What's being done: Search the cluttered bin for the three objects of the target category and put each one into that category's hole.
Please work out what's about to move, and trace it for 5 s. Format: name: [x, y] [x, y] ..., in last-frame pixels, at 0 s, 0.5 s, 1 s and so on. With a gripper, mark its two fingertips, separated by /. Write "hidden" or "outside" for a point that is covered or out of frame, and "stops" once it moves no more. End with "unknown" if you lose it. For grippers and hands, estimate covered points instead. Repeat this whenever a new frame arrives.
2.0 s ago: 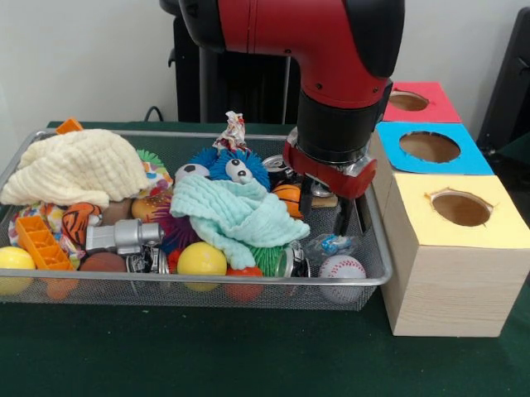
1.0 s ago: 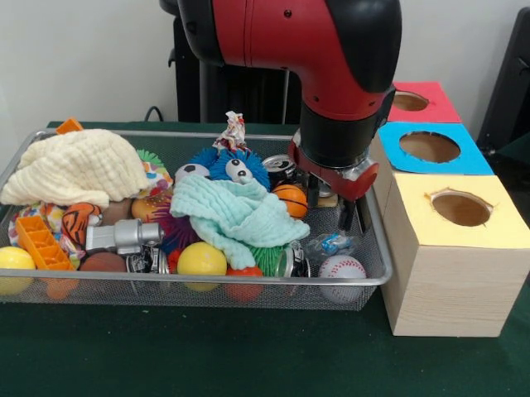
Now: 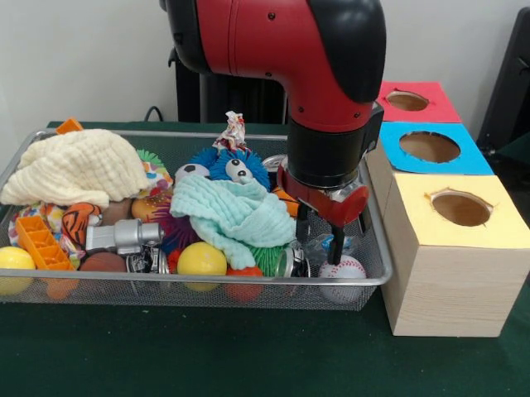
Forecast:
crushed clear plastic bottle: [330, 249] [328, 251] [330, 240] [326, 235] [324, 237] [321, 238] [319, 241] stops
mint green cloth: [237, 216] [237, 216] [236, 215] [236, 215] [235, 216] [236, 216] [231, 215] [224, 214] [220, 210] [220, 207] [224, 207]
white baseball: [342, 279] [343, 279] [341, 275] [341, 270] [341, 270] [339, 265] [339, 268] stops
gripper: [325, 258]/[301, 242] [319, 258]/[296, 242] [318, 247]/[296, 230] [319, 242]/[297, 225] [319, 242]/[298, 225] [316, 241]/[296, 225] [290, 248]/[274, 232] [279, 236]/[267, 222] [272, 206]/[261, 192] [260, 203]/[250, 191] [278, 204]/[263, 195]

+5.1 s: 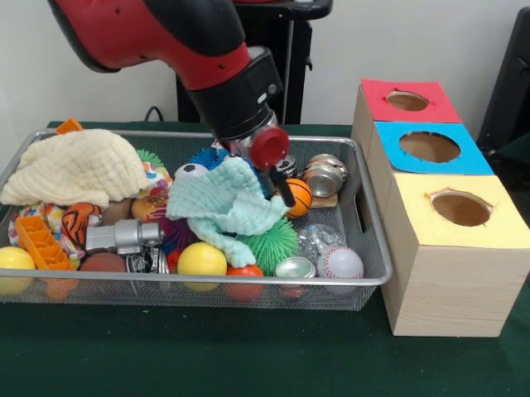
gripper: [280, 204]/[265, 195] [313, 196]/[294, 189] [325, 211]/[306, 203] [322, 220]/[303, 212] [319, 230]/[300, 222] [321, 235]/[302, 228] [321, 241]/[303, 234] [322, 245]/[304, 238] stops

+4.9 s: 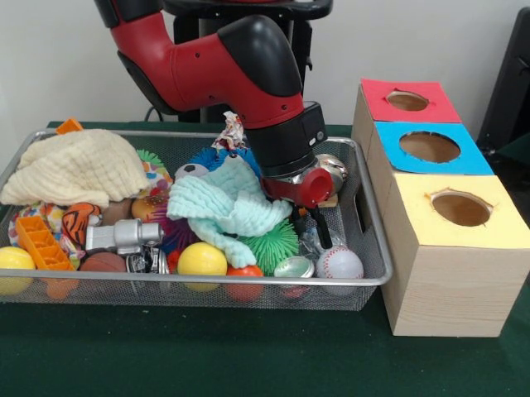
crushed clear plastic bottle: [320, 246] [320, 246] [320, 246] [320, 246] [321, 247] [321, 247] [325, 241] [327, 228] [316, 220] [308, 189] [318, 159]
gripper: [322, 246]/[305, 241] [324, 245]/[305, 240] [324, 245]/[305, 240] [324, 245]/[305, 240] [323, 246]/[308, 242] [323, 246]/[308, 241] [324, 233]/[314, 229] [328, 212]/[319, 209] [318, 202]/[309, 199] [309, 173]/[300, 169] [319, 137]/[310, 134]

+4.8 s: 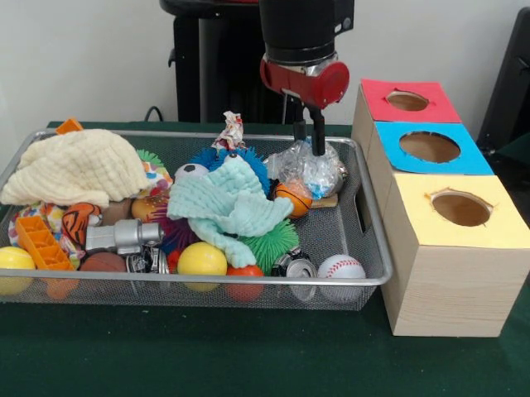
crushed clear plastic bottle: [307, 169] [333, 145] [376, 123] [400, 118] [420, 126] [428, 133] [423, 135] stops
gripper: [309, 151]/[301, 147] [338, 123]/[328, 120] [378, 103]/[368, 100] [404, 96]/[393, 93] [424, 101]/[415, 97] [440, 119]/[421, 112] [436, 126]/[411, 115] [428, 125]/[404, 114] [425, 116]/[401, 105] [425, 111]/[401, 99] [417, 112]/[394, 100]

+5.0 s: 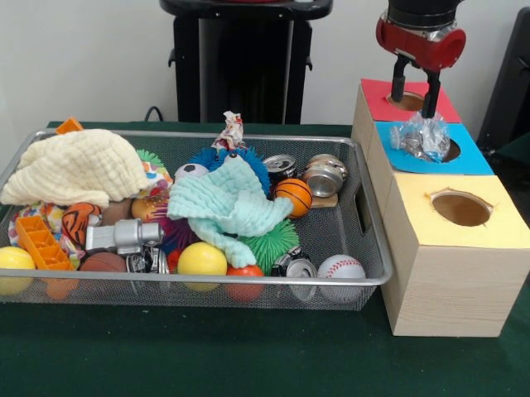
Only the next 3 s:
gripper: [417, 112]/[394, 100] [418, 113]/[395, 101] [415, 131]/[394, 118] [418, 137]/[396, 124] [418, 135]/[396, 123] [404, 123]/[383, 110] [361, 126]/[340, 112]

